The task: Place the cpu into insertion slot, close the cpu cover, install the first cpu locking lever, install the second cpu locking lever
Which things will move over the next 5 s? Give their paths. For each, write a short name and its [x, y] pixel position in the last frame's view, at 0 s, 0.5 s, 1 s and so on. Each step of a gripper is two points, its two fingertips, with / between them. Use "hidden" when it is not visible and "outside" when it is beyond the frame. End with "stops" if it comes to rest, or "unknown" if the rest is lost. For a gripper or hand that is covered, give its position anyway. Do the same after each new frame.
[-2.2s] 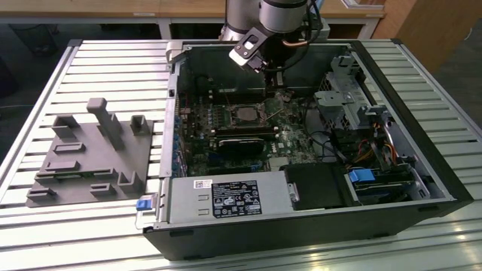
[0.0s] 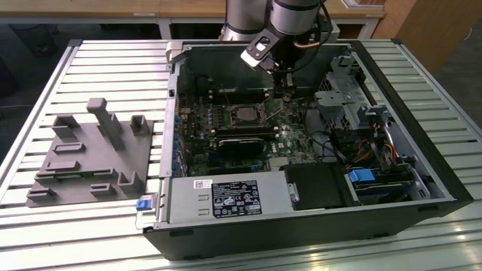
gripper: [276, 103]/[276, 103] [278, 103]/[278, 102] [280, 102]/[280, 102] [283, 102]/[283, 102] [285, 102]/[285, 101] stops

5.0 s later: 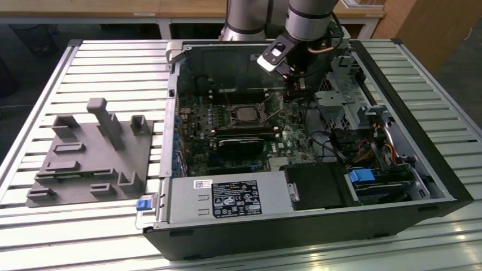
gripper: [287, 104]/[287, 104] [286, 104]/[286, 104] [286, 104]/[286, 104] [285, 104]/[285, 104] [284, 105]/[284, 104] [282, 105]/[282, 104] [281, 105]/[281, 104] [279, 105]/[279, 104] [276, 105]/[276, 104] [273, 105]/[273, 105] [270, 105]/[270, 105]

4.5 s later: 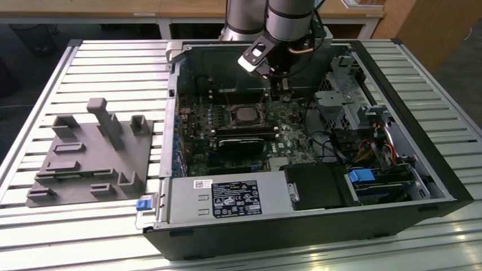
metal CPU locking lever: [266, 110] [265, 109] [263, 109] [262, 109] [261, 108] [260, 108] stops
gripper: [273, 105]/[273, 105] [270, 105]/[270, 105] [268, 105]/[268, 105] [266, 106]/[266, 105] [264, 106]/[264, 105] [261, 106]/[261, 105] [260, 107]/[260, 106] [259, 107]/[258, 107] stops

